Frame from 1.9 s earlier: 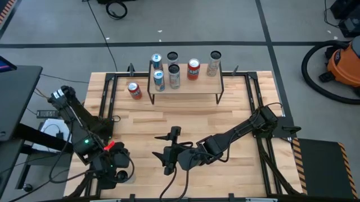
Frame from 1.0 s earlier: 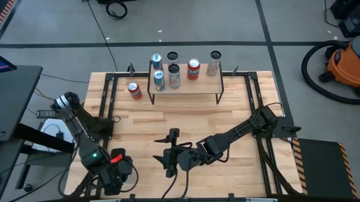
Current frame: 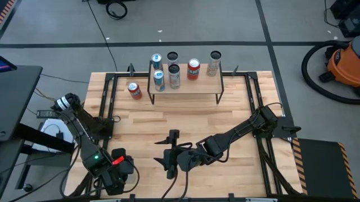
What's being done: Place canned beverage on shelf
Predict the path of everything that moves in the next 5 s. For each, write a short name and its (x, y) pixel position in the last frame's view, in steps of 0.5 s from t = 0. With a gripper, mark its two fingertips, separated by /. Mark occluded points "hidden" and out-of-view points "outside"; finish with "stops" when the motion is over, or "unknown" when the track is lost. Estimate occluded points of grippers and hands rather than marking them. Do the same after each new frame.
silver can with black top: (126, 176) (126, 176) (127, 174) (131, 167) (133, 164) (137, 160) (144, 156) (151, 153) (157, 153) (161, 153) (165, 153)
robot's left gripper: (126, 166)/(125, 183) (126, 168)/(125, 182) (127, 167)/(126, 179) (133, 164)/(131, 175) (133, 163)/(132, 174) (139, 158)/(137, 169) (143, 156)/(141, 167) (153, 150)/(151, 161) (157, 150)/(154, 161) (163, 146)/(161, 157) (163, 145)/(161, 157)
robot's right gripper: (154, 158)/(155, 143) (154, 158)/(155, 143) (154, 158)/(155, 143) (155, 161)/(156, 146) (156, 169)/(154, 153) (157, 167)/(158, 150) (156, 166)/(156, 150) (157, 166)/(156, 150) (156, 161)/(157, 146) (159, 159)/(160, 145) (159, 158)/(160, 147)

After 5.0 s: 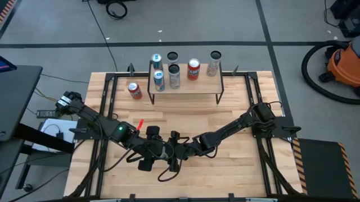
silver can with black top: (165, 153) (166, 153) (166, 153) (184, 123) (201, 93) (210, 84) (212, 82) (213, 80) (215, 79) stops
robot's left gripper: (163, 145)/(161, 157) (162, 147)/(158, 160) (156, 139)/(154, 153) (148, 139)/(146, 153) (148, 140)/(146, 154) stops
robot's right gripper: (159, 158)/(160, 147) (159, 159)/(160, 149) (165, 157)/(167, 146) (181, 125)/(186, 114) (196, 94)/(204, 84) (205, 85)/(211, 77) (206, 81)/(212, 74) (208, 81)/(213, 74) (209, 79)/(214, 72) stops

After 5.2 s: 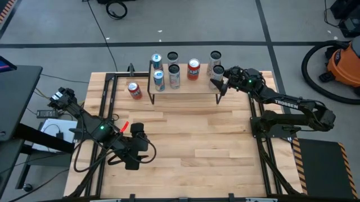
robot's right gripper: (210, 79)/(216, 71) (210, 79)/(215, 71) (210, 80)/(214, 73) (212, 82)/(214, 74) (212, 81)/(212, 73) (211, 80)/(211, 72) (212, 81)/(212, 73) (211, 81)/(212, 72) (211, 81)/(212, 71) (217, 83)/(217, 70) (214, 79)/(216, 68)

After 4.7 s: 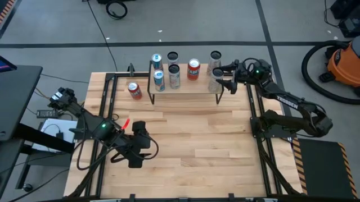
robot's right gripper: (216, 79)/(218, 67) (213, 80)/(216, 69) (221, 82)/(223, 70) (222, 84)/(222, 73) (218, 83)/(220, 72) (212, 82)/(218, 71) (208, 79)/(217, 70) (208, 80)/(214, 73) (209, 82)/(213, 74) (212, 83)/(213, 74) (213, 82)/(211, 73)

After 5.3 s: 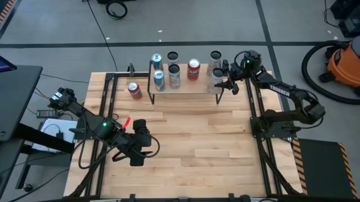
robot's right gripper: (214, 83)/(211, 75) (214, 81)/(212, 73) (213, 82)/(211, 71) (214, 81)/(212, 70) (211, 81)/(210, 71) (211, 80)/(211, 72) (214, 81)/(214, 72) (213, 81)/(213, 72) (213, 81)/(213, 70) (213, 81)/(214, 70) (219, 81)/(220, 70)

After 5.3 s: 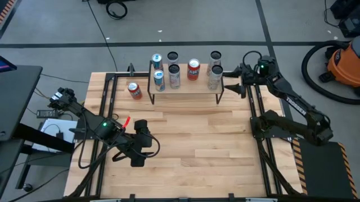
robot's left gripper: (155, 138)/(154, 152) (156, 133)/(156, 147) (147, 123)/(149, 137) (137, 112)/(141, 124) (140, 112)/(143, 124) (141, 106)/(144, 119) (138, 107)/(142, 119) (136, 107)/(141, 119) (135, 108)/(140, 120) (133, 110)/(139, 121) (139, 110)/(143, 121)
robot's right gripper: (223, 86)/(223, 76) (231, 99)/(228, 89) (236, 111)/(231, 100) stops

